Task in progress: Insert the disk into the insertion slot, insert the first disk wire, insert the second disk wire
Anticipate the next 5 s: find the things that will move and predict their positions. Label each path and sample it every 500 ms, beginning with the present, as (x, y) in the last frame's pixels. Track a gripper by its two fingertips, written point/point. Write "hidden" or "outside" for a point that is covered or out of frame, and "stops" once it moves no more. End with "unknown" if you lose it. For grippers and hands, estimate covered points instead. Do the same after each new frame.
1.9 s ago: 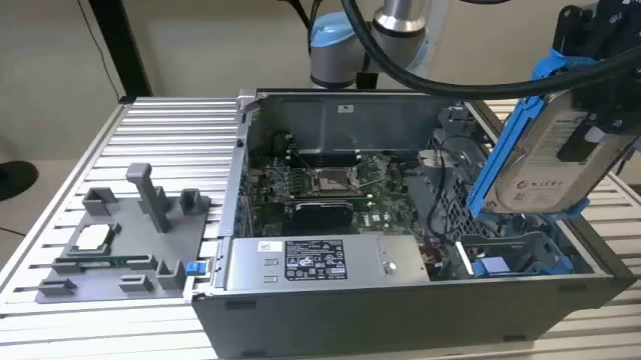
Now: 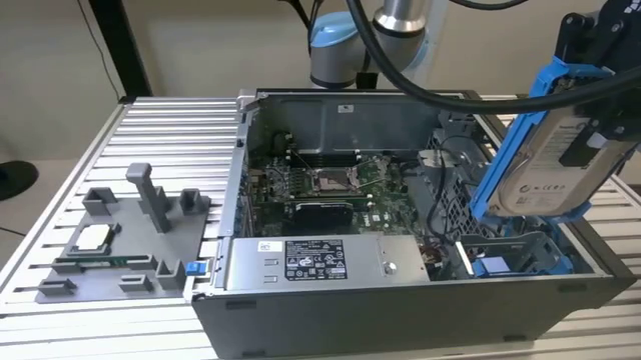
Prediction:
hard disk in blue caddy: (559, 147) (560, 153) (560, 157) (560, 160) (559, 161) (558, 162) (556, 165) (555, 167) (553, 170) (551, 172) (549, 175)
gripper: (563, 152)/(563, 152) (564, 157)/(564, 157) (563, 162)/(563, 162) (561, 165)/(561, 165) (561, 165)/(561, 165) (560, 166)/(560, 166) (558, 168)/(558, 168) (557, 171)/(557, 171) (555, 173)/(555, 173) (554, 175)/(554, 175) (552, 178)/(552, 178)

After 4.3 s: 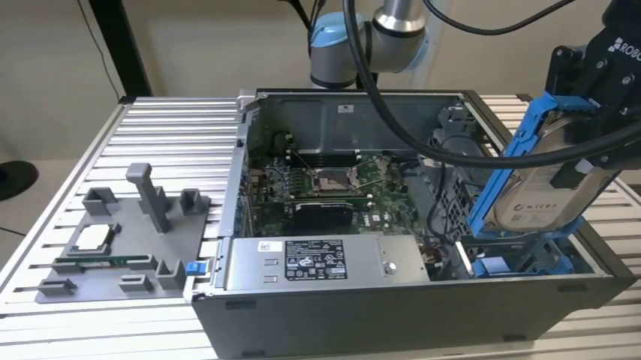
hard disk in blue caddy: (552, 171) (550, 174) (548, 177) (546, 179) (545, 181) (544, 182) (543, 183) (543, 183) (542, 184) (542, 186) (543, 189)
gripper: (554, 174)/(554, 174) (553, 176)/(553, 176) (550, 180)/(550, 180) (547, 183)/(547, 183) (545, 184)/(545, 184) stops

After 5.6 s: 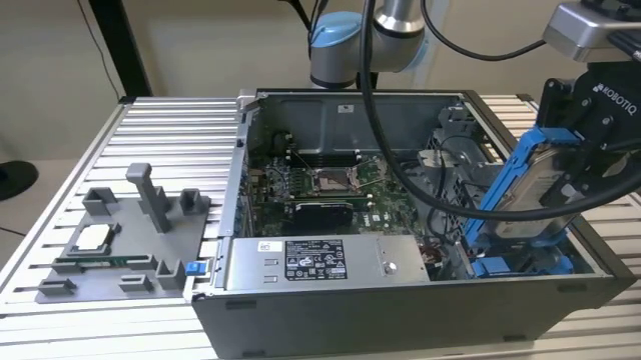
hard disk in blue caddy: (543, 192) (540, 197) (538, 200) (537, 202) (534, 206) (531, 210) (528, 214) (524, 220) (520, 226) (515, 232) (506, 248)
gripper: (544, 192)/(544, 192) (541, 196)/(541, 196) (539, 198)/(539, 198) (540, 200)/(540, 200) (540, 202)/(540, 202) (537, 206)/(537, 206) (533, 211)/(533, 211) (529, 217)/(529, 217) (526, 221)/(526, 221) (525, 222)/(525, 222) (514, 183)/(558, 245)

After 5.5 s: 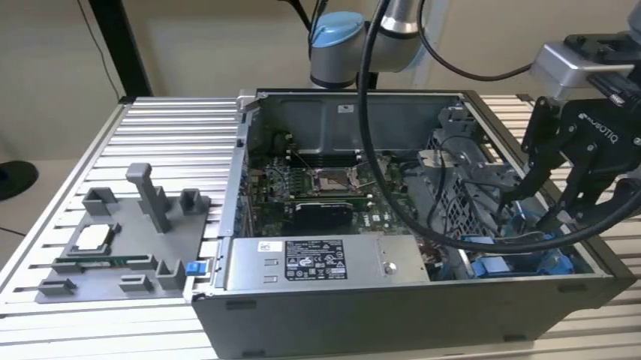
gripper: (520, 172)/(567, 235) (515, 167)/(559, 227) (517, 157)/(564, 217) (508, 158)/(553, 215) (502, 156)/(545, 210) (500, 157)/(542, 211) (498, 158)/(541, 211) stops

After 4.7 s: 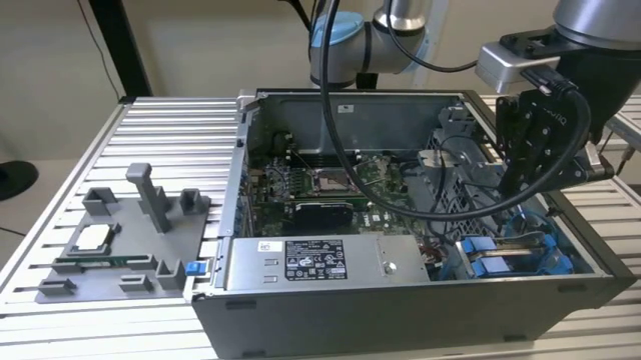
gripper: (495, 161)/(542, 215) (495, 162)/(542, 215) (495, 162)/(542, 215) (495, 162)/(542, 215) (512, 195)/(512, 195) (513, 194)/(513, 194) (513, 195)/(513, 195) (515, 197)/(515, 197) (519, 200)/(519, 200) (522, 204)/(522, 204) (524, 209)/(524, 209)

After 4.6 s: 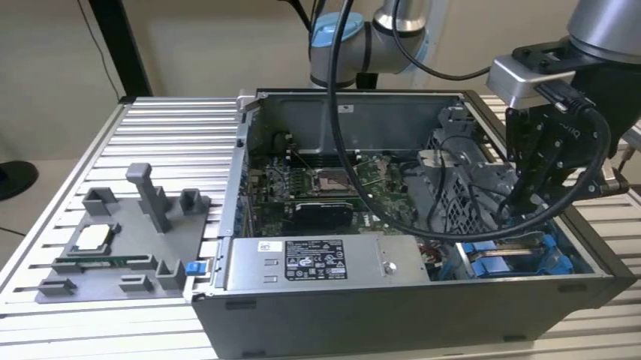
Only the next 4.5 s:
gripper: (522, 205)/(522, 205) (525, 210)/(525, 210) (525, 210)/(525, 210) (525, 210)/(525, 210) (530, 213)/(530, 213) (539, 219)/(539, 219) (541, 220)/(541, 220) (538, 216)/(538, 216) (532, 208)/(532, 208) (531, 212)/(531, 212)

